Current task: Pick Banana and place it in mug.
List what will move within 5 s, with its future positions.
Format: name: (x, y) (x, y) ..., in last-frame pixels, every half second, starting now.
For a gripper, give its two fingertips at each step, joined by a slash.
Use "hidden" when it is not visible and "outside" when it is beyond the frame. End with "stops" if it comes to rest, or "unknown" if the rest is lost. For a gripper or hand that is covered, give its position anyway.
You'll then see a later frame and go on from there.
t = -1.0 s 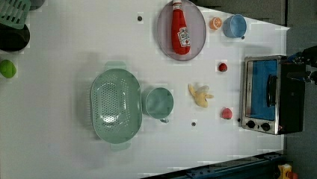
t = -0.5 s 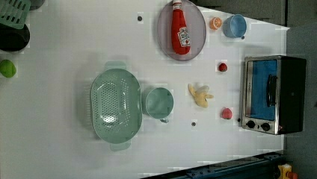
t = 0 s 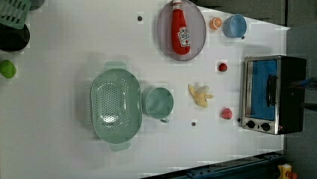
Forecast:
peeled yellow toy banana: (201, 96) (201, 96) (201, 96) (201, 96) (199, 97) (200, 94) (205, 98) (243, 99) (260, 90) (215, 99) (175, 109)
black two-finger gripper: (289, 86)/(301, 106) (230, 92)/(246, 105) (209, 95)/(225, 104) (197, 91)/(211, 99) (191, 92)/(205, 99) (193, 91)/(204, 95) (198, 95)/(208, 100) (234, 95)/(247, 100) (251, 84)/(266, 92) (205, 93)/(220, 102) (169, 103)/(184, 113)

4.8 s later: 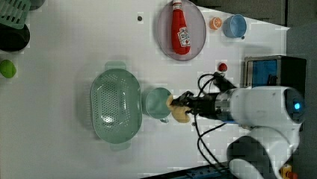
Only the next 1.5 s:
peeled yellow toy banana: (179, 109) (169, 108) (160, 106) (155, 105)
black two-finger gripper: (170, 104)/(185, 112) (167, 102)/(183, 113) (165, 100)/(181, 114) (163, 99)/(180, 114)

